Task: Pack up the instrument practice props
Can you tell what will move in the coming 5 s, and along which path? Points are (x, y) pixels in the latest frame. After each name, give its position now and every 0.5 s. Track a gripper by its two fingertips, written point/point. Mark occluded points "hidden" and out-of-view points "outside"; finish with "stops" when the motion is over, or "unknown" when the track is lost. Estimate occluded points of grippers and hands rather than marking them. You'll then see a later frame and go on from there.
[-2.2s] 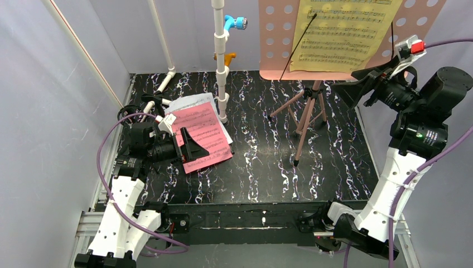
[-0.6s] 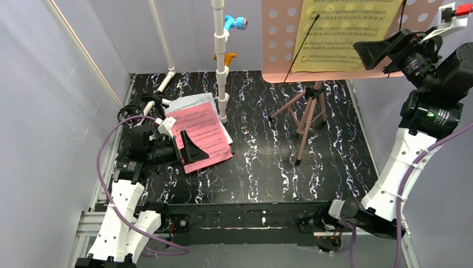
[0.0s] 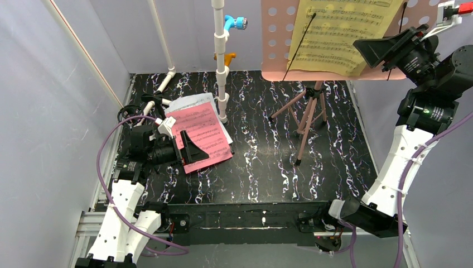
yellow sheet music: (342, 33) (344, 36) (348, 36) (362, 33) (379, 27) (372, 40) (349, 82) (328, 120) (321, 135) (317, 146) (315, 149)
robot's left gripper: (196, 159)/(208, 157) (196, 159)/(208, 157) (196, 159)/(208, 157) (196, 159)/(208, 157) (196, 160)/(208, 158) (196, 160)/(208, 158) (198, 152)/(208, 156) (203, 147)/(212, 160) (212, 149)/(219, 169) (222, 154)/(229, 175) (226, 154)/(235, 178)
robot's right gripper: (356, 40)/(367, 38) (358, 36)/(363, 34) (357, 35)/(357, 35) (386, 26)/(386, 26) (411, 10)/(411, 10) (379, 27)/(379, 27) (355, 57)/(355, 57) (337, 89)/(337, 89) (330, 105)/(330, 105) (324, 119)/(324, 119) (321, 124)/(321, 124)

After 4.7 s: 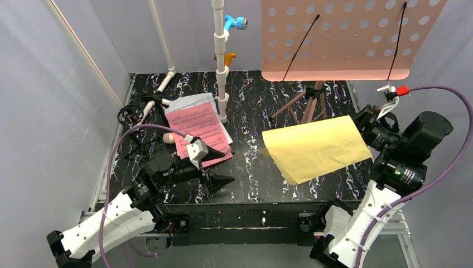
yellow sheet music: (316, 148) (315, 149) (316, 150) (309, 154) (288, 158) (253, 155) (225, 154) (207, 151) (204, 143) (205, 129) (205, 131)
robot's left gripper: (227, 155)/(235, 179) (244, 139)/(253, 166) (265, 126)/(273, 149) (274, 144)/(274, 144) (256, 149)/(256, 149) (226, 157)/(226, 157) (216, 163)/(216, 163) (205, 156)/(205, 156) (202, 143)/(202, 143) (195, 133)/(195, 133) (186, 136)/(192, 135)
robot's right gripper: (321, 124)/(321, 124) (320, 127)/(320, 127) (319, 128)/(319, 128) (318, 130)/(319, 129) (313, 137)/(320, 129) (312, 139)/(320, 133) (309, 145)/(319, 140) stops

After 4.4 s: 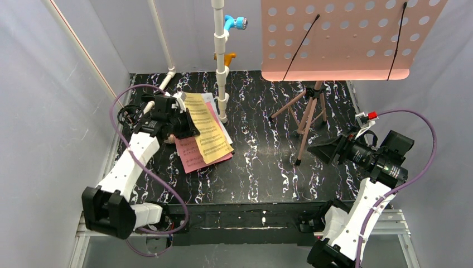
robot's left gripper: (199, 132)/(199, 132) (189, 133)/(192, 133) (181, 137)/(196, 134) (177, 139)/(197, 134) (179, 142)/(198, 141) (182, 147)/(200, 149) (191, 152)/(206, 155) (198, 154)/(210, 157) (203, 157)/(213, 159) (206, 155)/(214, 158) (207, 155)/(214, 158)
robot's right gripper: (309, 146)/(320, 141) (309, 146)/(319, 142) (309, 146)/(319, 142) (309, 146)/(319, 142) (309, 146)/(320, 142) (309, 146)/(320, 142) (310, 145)/(322, 141) (311, 145)/(324, 141) (314, 141)/(329, 136) (319, 133)/(336, 127) (325, 118)/(342, 111)

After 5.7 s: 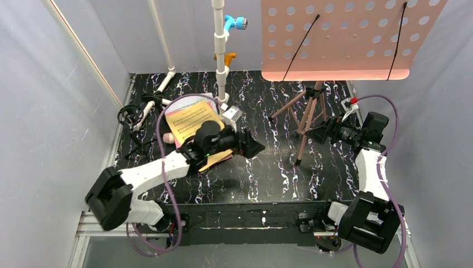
robot's left gripper: (251, 137)/(264, 148) (279, 111)/(290, 116) (298, 97)/(306, 99) (302, 94)/(308, 96) (303, 93)/(307, 93) (307, 93)/(309, 93) (310, 94)/(311, 94) (311, 94)/(311, 94) (300, 108)/(307, 102) (285, 115)/(299, 128) (291, 109)/(299, 130)

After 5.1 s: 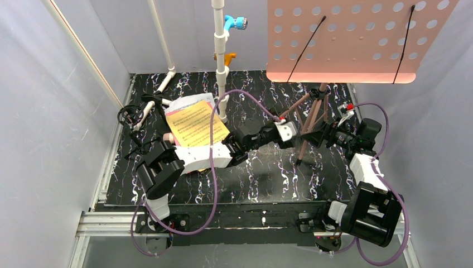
robot's left gripper: (290, 109)/(299, 131) (306, 97)/(310, 110) (314, 92)/(317, 102) (314, 93)/(315, 96) (313, 94)/(314, 95) (311, 96)/(312, 97) (311, 97)/(312, 98) (312, 98)/(313, 100) (308, 101)/(317, 107) (289, 109)/(304, 120) (283, 126)/(297, 142)
robot's right gripper: (303, 135)/(313, 131) (302, 136)/(312, 132) (302, 136)/(312, 132) (302, 136)/(312, 132) (302, 136)/(312, 132) (302, 136)/(311, 133) (302, 136)/(311, 133) (302, 136)/(312, 132) (302, 137)/(312, 132) (306, 139)/(318, 131) (325, 128)/(339, 121)

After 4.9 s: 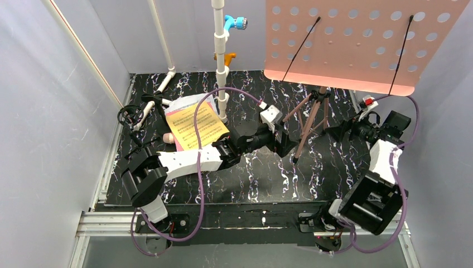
pink perforated tripod music stand: (353, 58) (353, 58) (353, 58) (356, 61) (348, 62) (346, 63) (352, 65) (358, 67) stops
robot's left gripper: (283, 126)/(297, 143) (295, 122)/(308, 138) (303, 118)/(313, 127) (314, 125)/(315, 126) (314, 128)/(315, 129) (312, 129)/(313, 131) (306, 119)/(315, 129) (298, 126)/(314, 143) (292, 125)/(310, 141) (299, 123)/(317, 141) (308, 110)/(328, 130)
robot's right gripper: (325, 128)/(339, 120) (321, 114)/(333, 103) (317, 116)/(323, 107) (318, 119)/(319, 116) (313, 123)/(314, 120) (312, 125)/(313, 122) stops

